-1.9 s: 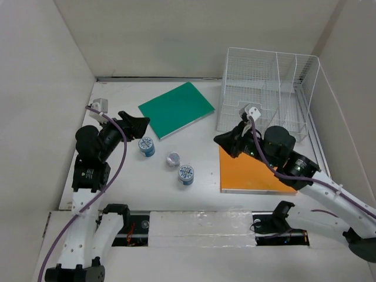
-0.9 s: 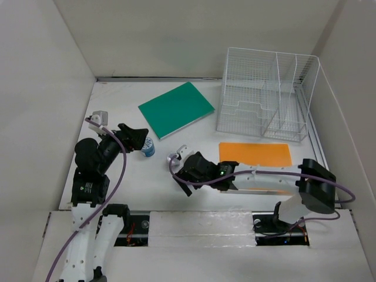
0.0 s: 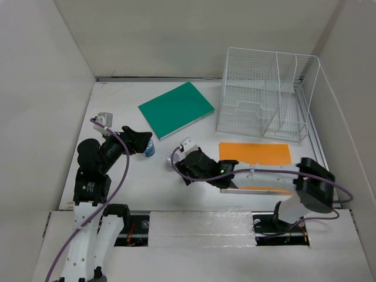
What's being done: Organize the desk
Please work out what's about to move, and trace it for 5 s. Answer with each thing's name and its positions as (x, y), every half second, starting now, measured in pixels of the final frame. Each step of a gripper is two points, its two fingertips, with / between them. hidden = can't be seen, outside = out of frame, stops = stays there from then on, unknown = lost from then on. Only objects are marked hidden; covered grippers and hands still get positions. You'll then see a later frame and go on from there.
blue jar with patterned lid: hidden (243, 54) (242, 63) (241, 69) stops
blue jar with patterned lid: (147, 147) (147, 147) (147, 147) (147, 147) (147, 147) (147, 147) (147, 147) (158, 115) (221, 63) (245, 81) hidden
robot's left gripper: (135, 132)/(151, 132) (137, 132)/(153, 132) (133, 135)/(149, 132) (132, 137)/(153, 133) (134, 141)/(156, 136) (137, 150)/(156, 143) (139, 147)/(152, 142) (145, 123)/(158, 117) (209, 55)/(224, 53) (238, 77)/(251, 79) (233, 76)/(247, 79)
robot's right gripper: (183, 173)/(194, 164) (240, 48)/(258, 49) (236, 66)/(250, 66) (234, 66)/(253, 66) (256, 77)/(259, 77) (222, 138)/(233, 132) (212, 147)/(222, 140) (224, 141)/(236, 136) (241, 144)/(254, 142) (247, 149)/(259, 148) (244, 151)/(256, 149)

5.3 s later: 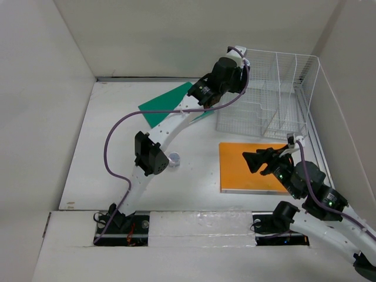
small clear jar: (173, 160) (173, 160) (173, 160) (173, 160) (173, 160) hidden hidden hidden (256, 82) (262, 85) (262, 85)
robot's left gripper: (232, 78)/(245, 82) (231, 81)/(245, 85) (230, 76)/(251, 82) (215, 44)/(242, 49) (142, 101)/(164, 99) (132, 144)/(152, 140) (140, 144)/(161, 142) (148, 146)/(169, 146) (150, 147)/(171, 148) (154, 148)/(173, 149) (196, 167)/(212, 172)
robot's right gripper: (243, 151)/(256, 149) (240, 153)/(252, 150) (239, 152)/(252, 149) (224, 150)/(230, 148) (178, 166)/(194, 157) (165, 160)/(175, 153) (189, 104)/(204, 99) (260, 40)/(276, 43) (252, 75)/(265, 77) (253, 76)/(272, 80) (279, 87)/(293, 92)

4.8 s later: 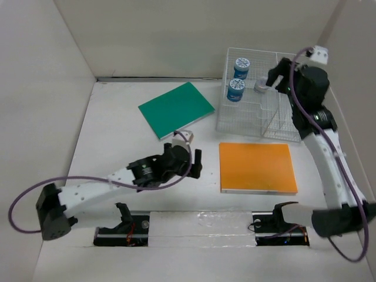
orange folder: (257, 168) (257, 168) (258, 168) (258, 168) (260, 169) (260, 169) (260, 169) (260, 169) (260, 169) (244, 168) (221, 158)
robot's left gripper: (181, 161)/(201, 166) (216, 177)/(224, 178) (223, 182)/(230, 183) (223, 184)/(230, 185) (226, 185)/(227, 185) (225, 187)/(230, 187) (228, 188)/(232, 188) (228, 189)/(232, 189) (232, 190)/(234, 190) (213, 191)/(214, 191) (195, 175)/(196, 174)
robot's right gripper: (272, 70)/(290, 75) (261, 106)/(275, 109) (259, 109)/(273, 111) (257, 110)/(271, 113) (252, 120)/(264, 122) (261, 129)/(264, 130) (258, 132)/(262, 133) (257, 131)/(261, 132) (255, 133)/(259, 133) (246, 141)/(251, 142) (236, 168)/(246, 171)

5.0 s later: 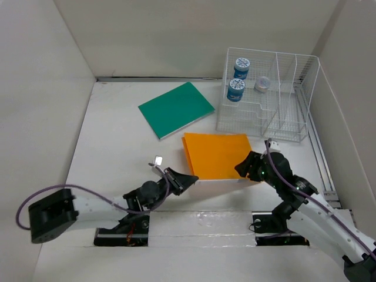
orange folder: (221, 158) (210, 158) (212, 160) (212, 163) (209, 165) (204, 164) (203, 157) (198, 144) (237, 99) (268, 78) (296, 61)
robot's left gripper: (197, 176)/(197, 176) (186, 178)/(187, 177) (193, 180)/(193, 180) (191, 188)/(192, 188) (193, 194)/(194, 194) (193, 200)/(194, 200) (175, 182)/(182, 180) (152, 164)/(157, 162) (151, 165)/(156, 162) (161, 170)/(167, 168) (172, 172)/(177, 171)
robot's right gripper: (236, 167)/(246, 169) (230, 180)/(243, 188) (214, 182)/(223, 192) (217, 172)/(223, 183) (220, 172)/(225, 179) (217, 167)/(218, 169) (217, 164)/(219, 166) (212, 150)/(215, 148) (245, 115)/(249, 114) (321, 68)/(327, 70) (329, 46)/(334, 47)

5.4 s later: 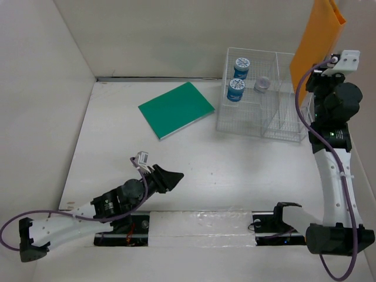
orange folder: (316, 48) (310, 56) (310, 57) (304, 62) (297, 70) (295, 70) (295, 67) (295, 73) stops
robot's left gripper: (177, 174)/(182, 173) (183, 173)/(188, 174) (186, 173)/(192, 174) (190, 172)/(196, 173) (192, 173)/(198, 174) (193, 173)/(200, 174) (195, 174)/(202, 175) stops
robot's right gripper: (316, 63)/(320, 63) (306, 71)/(310, 71) (315, 69)/(319, 70) (300, 79)/(303, 80) (291, 88)/(294, 88) (289, 88)/(292, 89) (289, 85)/(293, 85) (287, 92)/(290, 93) (285, 92)/(289, 93) (286, 87)/(289, 88) (288, 88)/(291, 89)

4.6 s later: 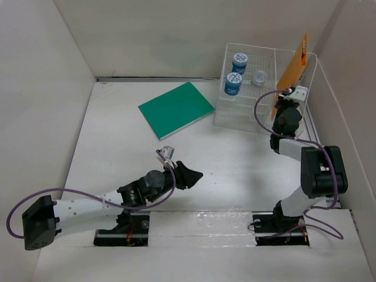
orange folder: (291, 74) (293, 72) (292, 70) (290, 69) (289, 73) (286, 77) (283, 80) stops
green folder: (176, 110) (176, 110) (176, 110) (176, 110) (176, 110) (173, 109) (170, 109) (169, 109) (169, 109) (169, 108) (157, 113)
robot's left gripper: (196, 172)/(202, 173) (196, 171)/(202, 172) (196, 171)/(202, 172) (197, 171)/(203, 172) (197, 172)/(204, 172) (198, 170)/(204, 171) (194, 136)/(204, 135) (163, 104)/(173, 99) (168, 127)/(178, 128) (169, 129)/(175, 132) (173, 130)/(174, 130)
robot's right gripper: (287, 88)/(290, 89) (289, 87)/(292, 88) (288, 86)/(291, 86) (286, 83)/(289, 84) (284, 89)/(287, 89) (278, 92)/(297, 100) (276, 79)/(294, 89) (213, 123)/(214, 123) (221, 138)/(223, 138) stops

